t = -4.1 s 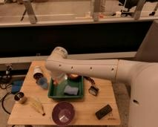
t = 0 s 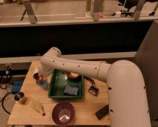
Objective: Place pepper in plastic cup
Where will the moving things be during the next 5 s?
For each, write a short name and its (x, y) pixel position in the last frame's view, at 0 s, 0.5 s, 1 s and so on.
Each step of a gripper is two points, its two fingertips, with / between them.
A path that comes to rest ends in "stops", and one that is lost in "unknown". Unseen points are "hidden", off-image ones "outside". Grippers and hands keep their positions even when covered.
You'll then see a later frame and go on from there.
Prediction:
small red pepper: (41, 78) (39, 78) (37, 78) (36, 76) (36, 71) (37, 68) (36, 66) (34, 67) (32, 71) (33, 74) (35, 75)
robot's right gripper: (41, 77)/(40, 76) (39, 76)/(38, 75) (38, 77)/(37, 77) (37, 76)/(36, 75) (37, 70)/(37, 68) (37, 67)/(38, 66) (37, 65)/(38, 64) (35, 67)/(35, 67) (32, 70)/(33, 70) (33, 75)/(34, 74) (35, 74)/(36, 74)

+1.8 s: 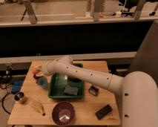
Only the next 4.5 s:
small red pepper: (36, 72) (37, 69) (37, 66) (35, 67) (33, 69) (32, 73) (35, 75) (36, 76) (37, 76) (39, 74)
robot's right gripper: (36, 71)/(36, 70) (37, 68)/(38, 67) (37, 66)/(38, 65) (35, 67)/(36, 66) (33, 69)/(34, 68) (32, 74)/(33, 73) (34, 75)/(35, 74) (36, 75)/(36, 74) (35, 79)/(40, 72) (34, 80)/(43, 68)

